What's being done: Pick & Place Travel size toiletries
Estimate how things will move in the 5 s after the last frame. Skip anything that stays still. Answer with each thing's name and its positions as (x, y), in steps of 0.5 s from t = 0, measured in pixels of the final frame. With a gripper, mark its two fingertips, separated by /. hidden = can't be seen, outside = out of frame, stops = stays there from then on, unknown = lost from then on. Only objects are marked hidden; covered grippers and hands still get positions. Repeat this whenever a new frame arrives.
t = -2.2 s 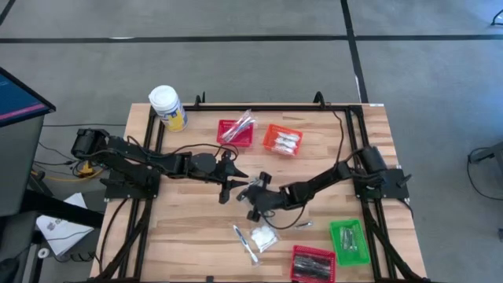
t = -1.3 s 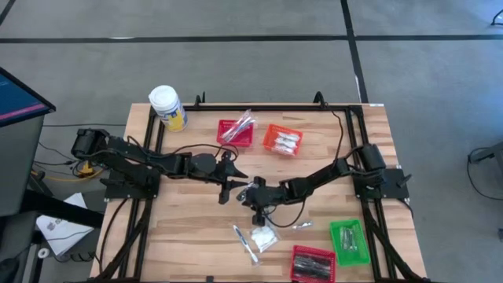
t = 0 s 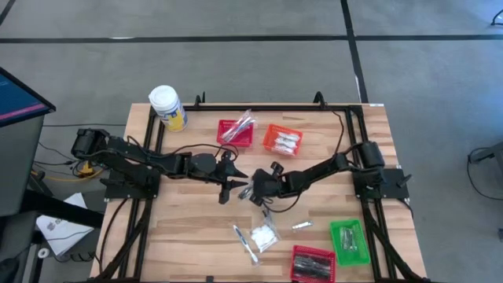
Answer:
black comb in clear wrapper: (250, 189) (251, 207) (251, 209) (252, 209) (253, 202) (254, 194) stops
robot's left gripper: (249, 178)/(248, 184) (249, 178)/(248, 184) (248, 178)/(248, 184) (249, 178)/(248, 184) (249, 178)/(248, 184) (248, 178)/(248, 184) (259, 196)/(260, 199) (252, 192)/(253, 194) stops
robot's right gripper: (257, 181)/(257, 181) (248, 196)/(248, 196) (246, 223)/(246, 223) (242, 220)/(242, 220) (242, 198)/(242, 198) (260, 186)/(260, 186) (264, 196)/(264, 196) (261, 197)/(261, 197) (262, 197)/(262, 197) stops

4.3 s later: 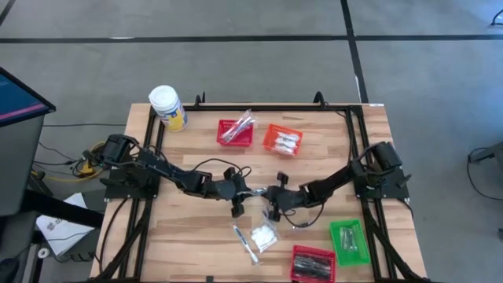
robot's left gripper: (252, 191)/(253, 195) (252, 191)/(253, 195) (252, 191)/(253, 195) (252, 191)/(253, 195) (245, 185)/(247, 191) (242, 184)/(247, 195) (238, 185)/(242, 195) (238, 185)/(243, 195) (239, 186)/(243, 197) (241, 193)/(242, 202) (242, 194)/(244, 201)

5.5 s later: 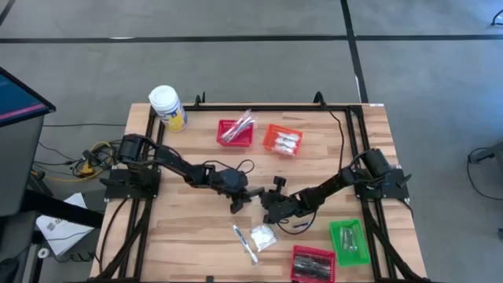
black comb in clear wrapper: (251, 193) (251, 193) (244, 185) (239, 180) (232, 182) (223, 188) (233, 195) (239, 193) (242, 189) (244, 187) (248, 186)
robot's left gripper: (249, 198)/(250, 204) (249, 199)/(249, 199) (244, 187)/(244, 187) (241, 181)/(241, 182) (232, 181)/(232, 181) (225, 191)/(225, 191) (239, 198)/(239, 199) (244, 196)/(244, 196) (245, 192)/(245, 192) (246, 188)/(246, 188) (246, 187)/(246, 188)
robot's right gripper: (261, 194)/(261, 194) (261, 196)/(261, 195) (262, 199)/(264, 191) (259, 200)/(262, 191) (254, 206)/(255, 195) (264, 198)/(263, 185) (248, 206)/(246, 194) (247, 204)/(246, 192) (245, 195)/(243, 183) (244, 193)/(244, 186) (244, 189)/(243, 188)

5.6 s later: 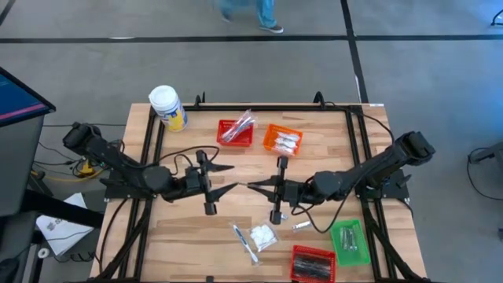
black comb in clear wrapper: (252, 186) (255, 183) (269, 185) (282, 195) (304, 230) (313, 252) (308, 261) (309, 263) (309, 263) hidden hidden
robot's left gripper: (235, 167)/(238, 183) (232, 166)/(236, 184) (224, 159)/(230, 176) stops
robot's right gripper: (248, 185)/(248, 184) (252, 182)/(252, 182) (260, 181)/(260, 181) (274, 193)/(274, 192) (302, 225)/(302, 224) (315, 265)/(315, 265) (311, 255)/(311, 254) (314, 256)/(314, 256) (312, 256)/(312, 254) (314, 256)/(313, 249) (314, 254)/(313, 248)

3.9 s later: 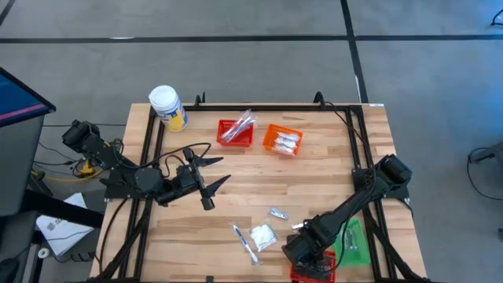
robot's left gripper: (224, 158)/(230, 174) (224, 158)/(230, 174) (224, 158)/(231, 174) (224, 158)/(231, 174) (224, 158)/(231, 174) (224, 158)/(231, 174) (224, 156)/(231, 172) (224, 157)/(231, 173) (228, 165)/(233, 183) (230, 167)/(234, 184) (242, 183)/(239, 199)
robot's right gripper: (312, 256)/(312, 255) (312, 257)/(312, 251) (313, 254)/(313, 247) (316, 257)/(316, 257) (310, 258)/(310, 258) (309, 263)/(309, 263) (306, 252)/(306, 252) (295, 238)/(295, 238) (289, 235)/(289, 235) (284, 237)/(284, 237) (287, 208)/(287, 208)

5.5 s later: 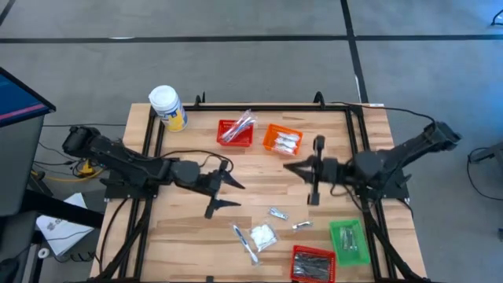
orange basket of white tubes: (283, 140) (283, 140) (283, 140) (284, 135) (286, 131) stops
red basket of wrapped toothbrushes: (235, 133) (235, 133) (235, 133) (235, 133) (235, 133) (235, 133) (235, 133) (236, 126) stops
robot's left gripper: (245, 189)/(241, 205) (259, 190)/(256, 204) (255, 192)/(251, 207) (254, 192)/(251, 206) (255, 192)/(251, 206) (251, 179)/(251, 192) (238, 154)/(238, 154) (235, 139)/(235, 139) (244, 139)/(244, 139) stops
robot's right gripper: (285, 168)/(285, 168) (281, 147)/(281, 147) (278, 155)/(278, 155) (284, 153)/(284, 153) (283, 148)/(283, 148) (276, 165)/(276, 165) (275, 168)/(275, 168) (274, 167)/(274, 167) stops

